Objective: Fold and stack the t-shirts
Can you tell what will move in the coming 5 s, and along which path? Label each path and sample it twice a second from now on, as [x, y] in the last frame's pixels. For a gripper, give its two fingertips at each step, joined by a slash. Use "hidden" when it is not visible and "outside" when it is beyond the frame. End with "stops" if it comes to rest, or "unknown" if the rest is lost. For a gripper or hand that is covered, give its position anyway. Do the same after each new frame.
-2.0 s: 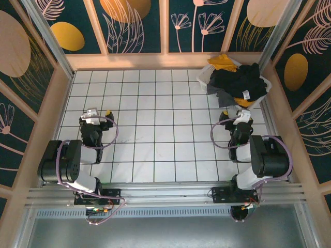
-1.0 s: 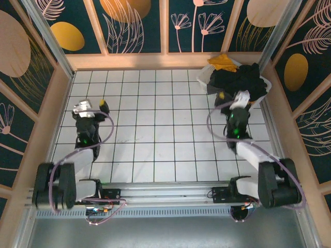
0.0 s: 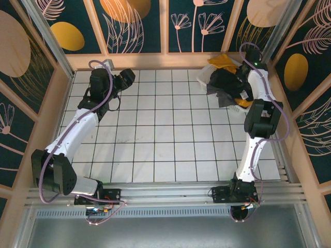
black t-shirt: [237, 82] [243, 78] [235, 74] [189, 96] [192, 106] [192, 106] [181, 107] [170, 108] [154, 110] [138, 119] [138, 119]
robot's left gripper: [122, 77]/[131, 72] [125, 78]/[133, 74] [124, 77]/[132, 73] [112, 81]/[122, 75] [143, 100]/[153, 98] [169, 135]/[177, 136] [158, 113]/[158, 113] [105, 100]/[105, 100] [84, 119]/[85, 118] [85, 122]/[86, 122] [90, 122]/[90, 121]
robot's right gripper: [243, 80]/[246, 83] [255, 57]/[256, 57] [239, 41]/[239, 42] [147, 71]/[156, 77] [175, 75]/[184, 81] [217, 82]/[225, 90] [234, 85]/[241, 93] [224, 86]/[232, 94] [200, 96]/[208, 103] [197, 100]/[205, 106] [175, 100]/[183, 103]

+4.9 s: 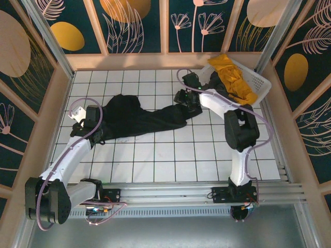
black t-shirt: [138, 119] [138, 119] [138, 119] [141, 116] [157, 105] [156, 118] [156, 121] stops
robot's left gripper: [89, 122]/[90, 121] [91, 121]/[91, 121] [92, 120]/[92, 120] [93, 119]/[94, 118] [92, 87]/[92, 86] [88, 128]/[88, 127] [94, 135]/[95, 134] [95, 134]/[95, 133] stops
robot's right gripper: [178, 100]/[186, 104] [174, 102]/[180, 103] [175, 104]/[177, 104] [178, 100]/[178, 100] [187, 58]/[188, 58] [208, 125]/[208, 125] [212, 137]/[218, 143] [207, 137]/[208, 145] [205, 137]/[205, 146] [206, 142]/[206, 149] [206, 148]/[207, 155]

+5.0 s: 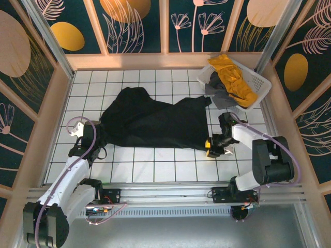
black t-shirt: [156, 121] [156, 121] [163, 120] [162, 121] [162, 121] [160, 118] [154, 121] [151, 113] [152, 110] stops
robot's left gripper: [96, 132]/[96, 132] [99, 133]/[99, 132] [103, 139]/[109, 132] [98, 121]/[107, 113] [111, 123]/[118, 119] [111, 103]/[111, 102] [92, 92]/[92, 91] [103, 64]/[103, 64] [100, 93]/[107, 88] [108, 116]/[115, 112] [113, 110]/[114, 110]
robot's right gripper: [206, 148]/[207, 155] [207, 144]/[207, 144] [221, 137]/[221, 137] [222, 140]/[222, 140] [222, 139]/[222, 139] [222, 138]/[222, 138] [224, 135]/[224, 135] [222, 135]/[222, 135] [220, 133]/[220, 133] [219, 130]/[219, 130] [218, 128]/[218, 129]

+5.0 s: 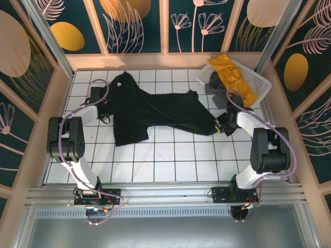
black t-shirt: [152, 110] [146, 102] [140, 94] [137, 94] [137, 100] [138, 106] [138, 109] [138, 109] [138, 108] [138, 107] [139, 110]
robot's left gripper: [113, 109]/[113, 109] [90, 64]/[90, 64] [44, 50]/[44, 49] [61, 41]/[61, 41] [46, 26]/[47, 26] [76, 118]/[80, 109] [91, 146]/[95, 138] [108, 168]/[115, 161] [111, 159]/[112, 159] [101, 147]/[101, 147] [98, 149]/[99, 149]
robot's right gripper: [218, 128]/[218, 128] [211, 74]/[211, 74] [228, 52]/[228, 52] [204, 42]/[205, 42] [207, 22]/[207, 22] [206, 100]/[210, 106] [203, 116]/[210, 121] [201, 120]/[208, 124] [205, 121]/[212, 126] [204, 126]/[210, 129] [206, 128]/[206, 128]

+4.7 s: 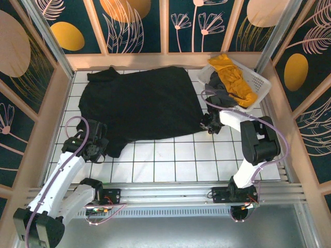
black t-shirt: [138, 107] [140, 112] [142, 114] [142, 107] [141, 105] [141, 105] [141, 105] [142, 107] [144, 117] [146, 122] [146, 122]
robot's left gripper: [100, 147]/[100, 147] [98, 152]/[99, 152] [101, 146]/[101, 146] [100, 117]/[101, 117] [93, 112]/[93, 112] [87, 113]/[99, 105] [86, 133]/[92, 127] [85, 134]/[88, 130] [82, 140]/[85, 136] [76, 152]/[81, 144] [103, 146]/[110, 136]
robot's right gripper: [204, 127]/[208, 129] [210, 134]/[210, 135] [208, 129]/[208, 129] [202, 110]/[202, 110] [201, 101]/[201, 101] [197, 95]/[203, 99] [201, 112]/[205, 115] [198, 113]/[202, 114] [200, 119]/[204, 120] [207, 137]/[213, 139] [185, 117]/[192, 120]

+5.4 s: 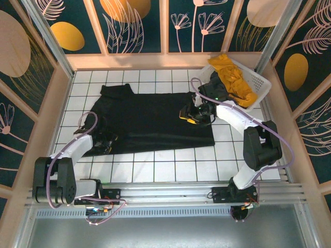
robot's left gripper: [111, 147]/[115, 139] [113, 131]/[113, 131] [119, 116]/[119, 116] [114, 113]/[121, 108] [103, 139]/[106, 136] stops
robot's right gripper: [181, 117]/[188, 120] [181, 117]/[188, 120] [182, 116]/[188, 119] [183, 116]/[189, 120] [202, 124]/[204, 125] [203, 126]/[207, 128] [203, 126]/[207, 128] [206, 124]/[207, 125] [203, 123]/[207, 124] stops

